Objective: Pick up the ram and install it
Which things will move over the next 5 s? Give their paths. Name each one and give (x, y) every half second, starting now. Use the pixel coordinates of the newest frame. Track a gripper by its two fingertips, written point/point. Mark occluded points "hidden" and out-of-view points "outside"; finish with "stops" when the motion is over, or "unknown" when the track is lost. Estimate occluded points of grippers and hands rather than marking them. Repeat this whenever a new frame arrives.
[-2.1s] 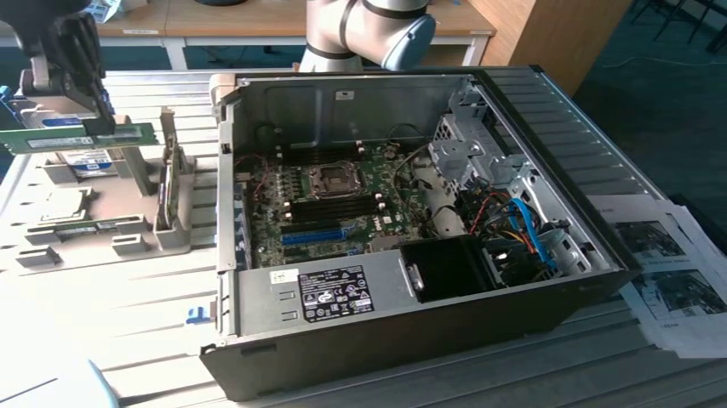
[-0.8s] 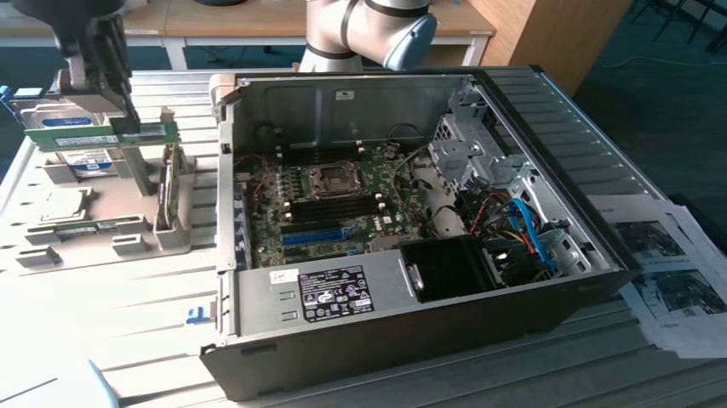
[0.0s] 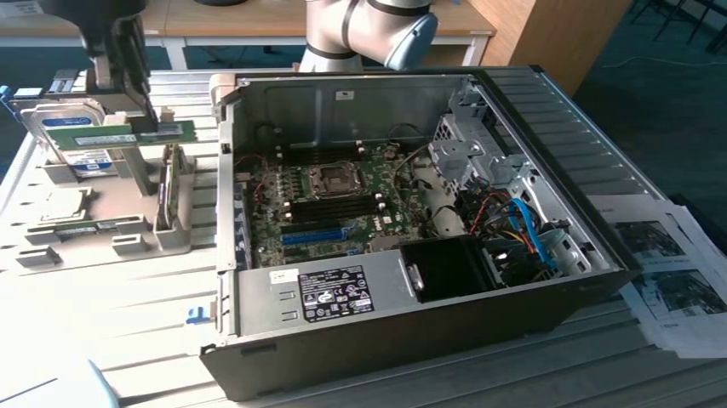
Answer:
green RAM stick: (122, 135) (134, 134) (146, 134) (159, 133) (172, 133) (185, 132) (198, 131) (211, 130) (222, 130) (252, 129) (271, 128)
black robot gripper: (144, 133)/(147, 127) (157, 132)/(159, 126) (169, 131)/(171, 125) (182, 130)/(184, 124) (194, 129)/(196, 124) (207, 129)/(209, 123) (219, 128)/(221, 122) (232, 127)/(233, 121) (241, 126)/(243, 120) (273, 125)/(274, 119) (293, 124)/(293, 118)

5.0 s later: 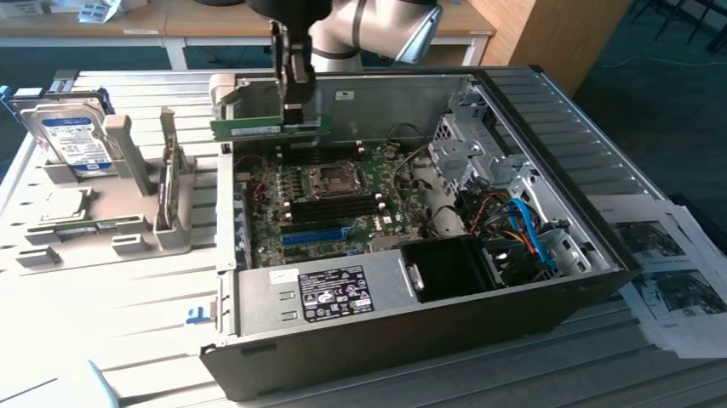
green RAM stick: (271, 128) (281, 128) (294, 127) (302, 127) (308, 126) (315, 126) (319, 126) (324, 125) (329, 125) stops
black robot gripper: (293, 124)/(293, 118) (304, 123)/(304, 118) (317, 123)/(317, 117) (324, 122)/(324, 116) (331, 122)/(331, 116) (337, 121)/(337, 116) (342, 121)/(342, 115) (347, 121)/(347, 115) (351, 120)/(351, 115) stops

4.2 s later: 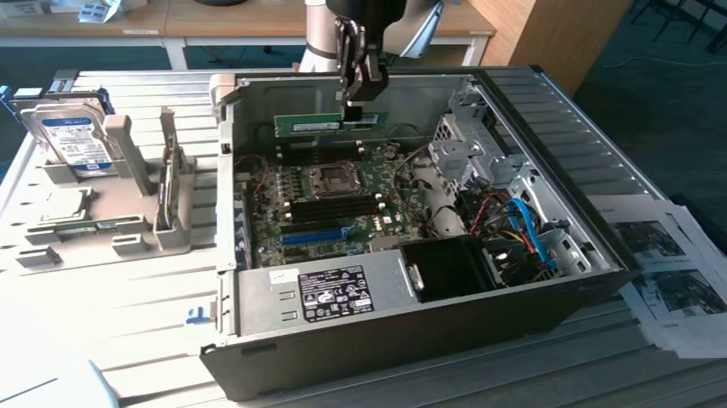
green RAM stick: (331, 125) (331, 126) (331, 128) (332, 129) (332, 132) (332, 135) (332, 136) (333, 137) (335, 137) stops
black robot gripper: (353, 120)/(353, 114) (354, 122)/(354, 116) (354, 123)/(354, 117) (354, 124)/(354, 119) (354, 128)/(354, 123) (353, 131)/(353, 126) (353, 133)/(353, 127) (354, 134)/(354, 128) (357, 134)/(357, 128) stops

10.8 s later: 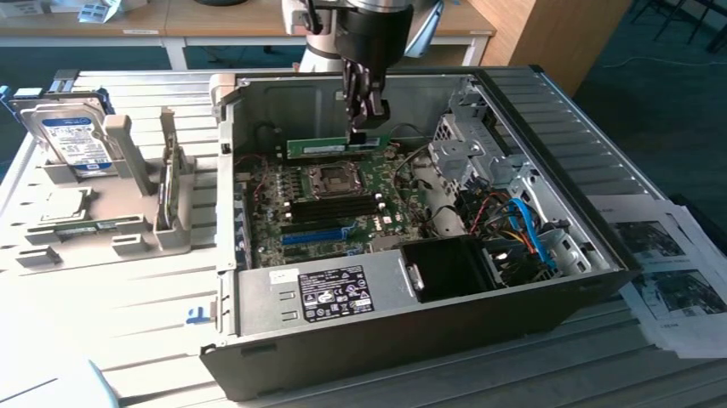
green RAM stick: (337, 147) (336, 151) (336, 153) (336, 157) (336, 160) (336, 166) (336, 171) stops
black robot gripper: (357, 144)/(357, 138) (357, 147)/(357, 142) (357, 151)/(357, 145) (356, 154)/(356, 149) (356, 158)/(356, 152) (355, 164)/(355, 158) (354, 169)/(354, 163) stops

